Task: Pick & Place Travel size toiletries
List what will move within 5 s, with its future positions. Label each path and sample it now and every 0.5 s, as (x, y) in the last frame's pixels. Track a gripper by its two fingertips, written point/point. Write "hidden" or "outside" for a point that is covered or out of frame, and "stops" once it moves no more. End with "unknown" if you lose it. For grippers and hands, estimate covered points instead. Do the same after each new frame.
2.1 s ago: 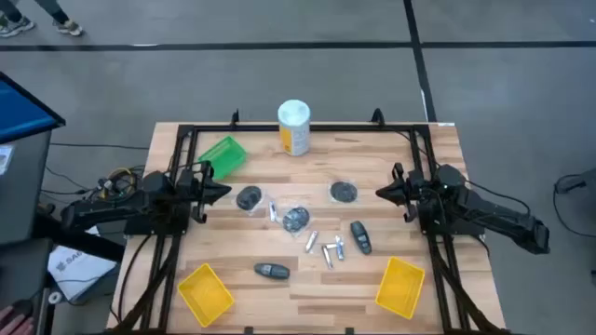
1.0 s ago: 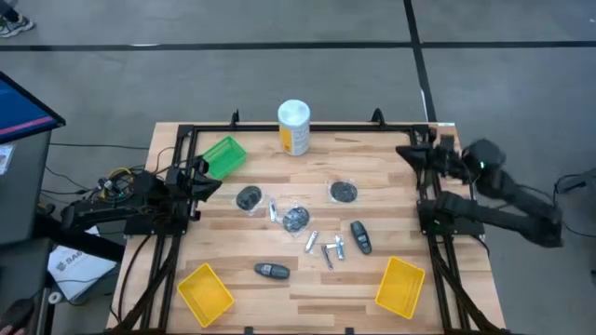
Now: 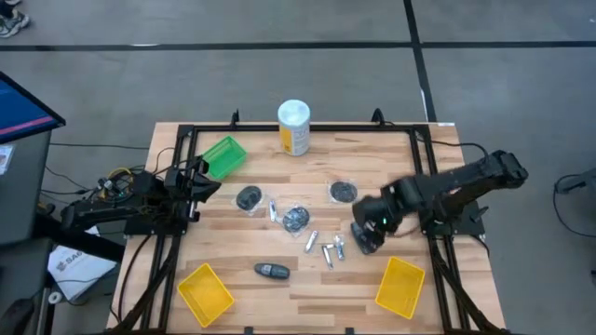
dark gray roll-on deodorant: (360, 237) (360, 237) (360, 237) (361, 238) (363, 242) (365, 245) (375, 257) hidden hidden (400, 290) (400, 290)
robot's left gripper: (222, 184)/(222, 184) (222, 184)/(222, 184) (222, 184)/(222, 184) (222, 184)/(222, 184) (222, 184)/(222, 184) (222, 184)/(222, 184) (221, 184)/(221, 184) (221, 184)/(221, 184) (221, 183)/(221, 183) (220, 183)/(220, 183) (243, 194)/(243, 194)
robot's right gripper: (370, 241)/(380, 231) (362, 243)/(376, 231) (356, 245)/(371, 232) (353, 242)/(368, 232) (358, 240)/(367, 233) (351, 241)/(359, 234) (367, 253)/(377, 249) (396, 279)/(409, 278) (393, 284)/(409, 282) (390, 281)/(406, 277) (364, 234)/(373, 226)

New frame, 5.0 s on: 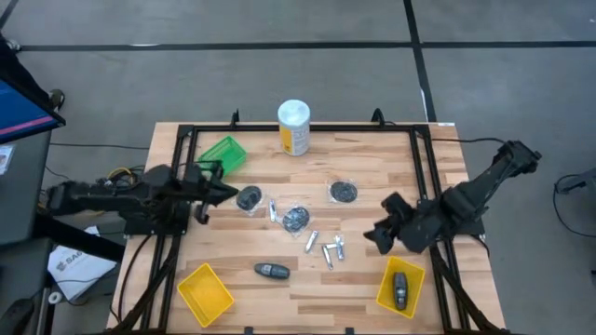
dark gray roll-on deodorant: (272, 271) (272, 271) (272, 271) (272, 271) (272, 271) (275, 269) (277, 254) (278, 230) (280, 206) (280, 201) (280, 200)
robot's left gripper: (243, 194)/(243, 194) (264, 252)/(262, 255) (273, 255)/(261, 276) (274, 261)/(263, 281) (274, 260)/(267, 278) (273, 261)/(270, 271) (279, 249)/(277, 260) (285, 204)/(285, 218) (283, 196)/(283, 210) stops
robot's right gripper: (364, 234)/(373, 226) (360, 224)/(367, 211) (361, 225)/(367, 211) (361, 225)/(367, 212) (361, 225)/(367, 212) (361, 225)/(367, 212) (360, 226)/(365, 211) (340, 219)/(343, 200) (295, 212)/(299, 184) (272, 212)/(274, 184) (271, 207)/(272, 190)

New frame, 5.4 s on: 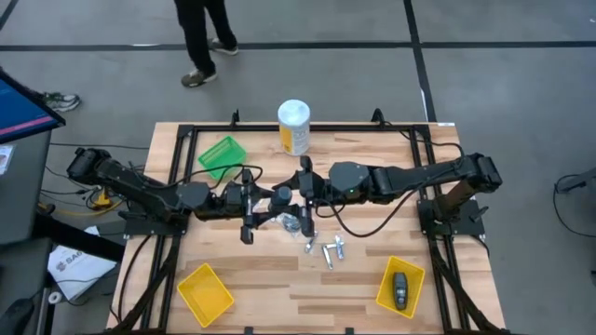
dark gray roll-on deodorant: (280, 200) (327, 191) (369, 242) (395, 273) hidden (386, 288) stops
robot's left gripper: (282, 195)/(283, 210) (282, 191)/(283, 214) (281, 190)/(282, 212) (275, 183)/(276, 205) (268, 174)/(269, 195) (267, 173)/(269, 194) (261, 181)/(265, 199) (247, 190)/(256, 203) (243, 187)/(253, 199) (246, 192)/(255, 203) (251, 198)/(251, 199)
robot's right gripper: (271, 205)/(272, 189) (316, 200)/(315, 184) (377, 258)/(380, 246) (392, 270)/(403, 267) (386, 280)/(398, 276) (385, 281)/(400, 277) (388, 266)/(402, 260) (373, 234)/(383, 225) (368, 224)/(377, 215) stops

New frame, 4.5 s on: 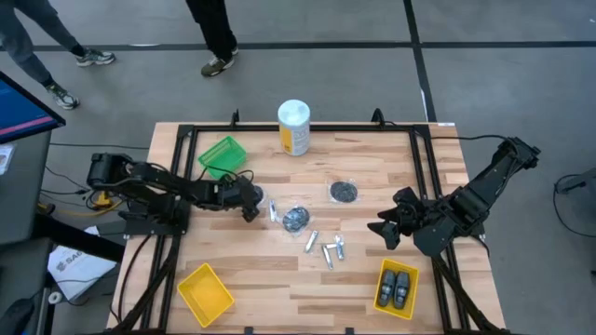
plastic-wrapped black disc: (251, 197) (255, 202) (258, 200) (252, 175) (234, 149) (222, 148) (222, 154) (222, 160) stops
robot's left gripper: (246, 192)/(255, 203) (251, 198)/(251, 199) (253, 200)/(253, 200) (250, 172)/(250, 172) (221, 141)/(221, 141) (216, 147)/(216, 147) (213, 145)/(223, 149) (229, 143)/(239, 149) (239, 152)/(247, 158) stops
robot's right gripper: (367, 225)/(376, 215) (367, 225)/(376, 216) (367, 225)/(376, 216) (367, 225)/(376, 216) (367, 225)/(376, 216) (367, 225)/(376, 216) (366, 222)/(375, 213) (352, 197)/(366, 189) (347, 192)/(360, 184) (341, 179)/(355, 175) (342, 182)/(355, 182)

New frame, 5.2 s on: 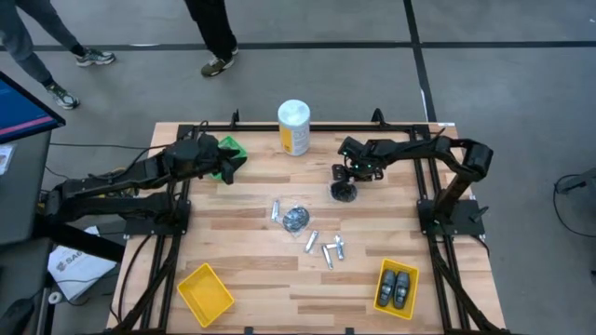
plastic-wrapped black disc: (344, 192) (344, 192) (327, 183) (309, 174) (292, 166) (287, 164) (287, 165) (287, 165) (287, 165) (259, 150) (234, 142)
robot's left gripper: (240, 151)/(247, 157) (240, 151)/(247, 157) (247, 150)/(253, 157) (268, 151)/(271, 161) (275, 154)/(279, 164) (277, 158)/(281, 168) (280, 163)/(284, 171) (282, 165)/(283, 166) (282, 165)/(282, 166) (275, 154)/(275, 154) (226, 143)/(227, 144)
robot's right gripper: (344, 183)/(354, 183) (349, 183)/(349, 183) (340, 173)/(340, 173) (316, 156)/(316, 156) (296, 152)/(296, 152) (291, 150)/(291, 150) (291, 150)/(291, 150) (290, 150)/(290, 150) (289, 151)/(290, 150) (308, 135)/(314, 129) (333, 147)/(337, 140)

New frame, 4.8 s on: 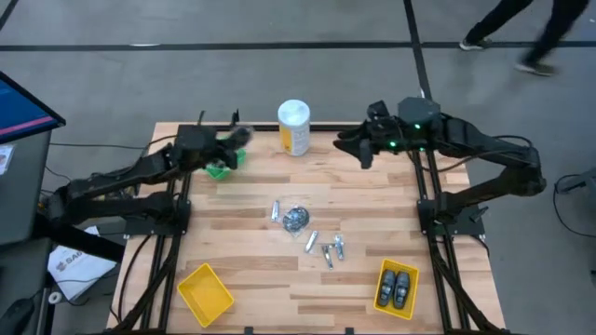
plastic-wrapped black disc: (238, 139) (224, 149) (221, 154) (221, 159) (221, 163) (221, 163) (221, 163) (221, 163) (221, 163) (221, 163) hidden
plastic-wrapped black disc: (296, 220) (296, 220) (296, 220) (296, 220) (296, 220) (296, 220) (296, 220) (296, 220) (295, 218) (294, 216) (287, 182)
robot's left gripper: (235, 140)/(236, 141) (214, 149)/(215, 149) (217, 155)/(218, 156) (213, 150)/(223, 156) (212, 146)/(228, 152) (260, 176)/(265, 190) (284, 191)/(291, 205) (290, 195)/(296, 209) (290, 199)/(295, 209) (292, 205)/(293, 205) (291, 175)/(291, 175)
robot's right gripper: (331, 144)/(335, 137) (331, 151)/(334, 145) (328, 154)/(332, 149) (329, 154)/(332, 149) (328, 156)/(331, 151) (341, 191)/(344, 185) (356, 218)/(360, 212) (358, 223)/(362, 217) (358, 222)/(362, 216) (358, 222)/(362, 216) (357, 214)/(361, 207)

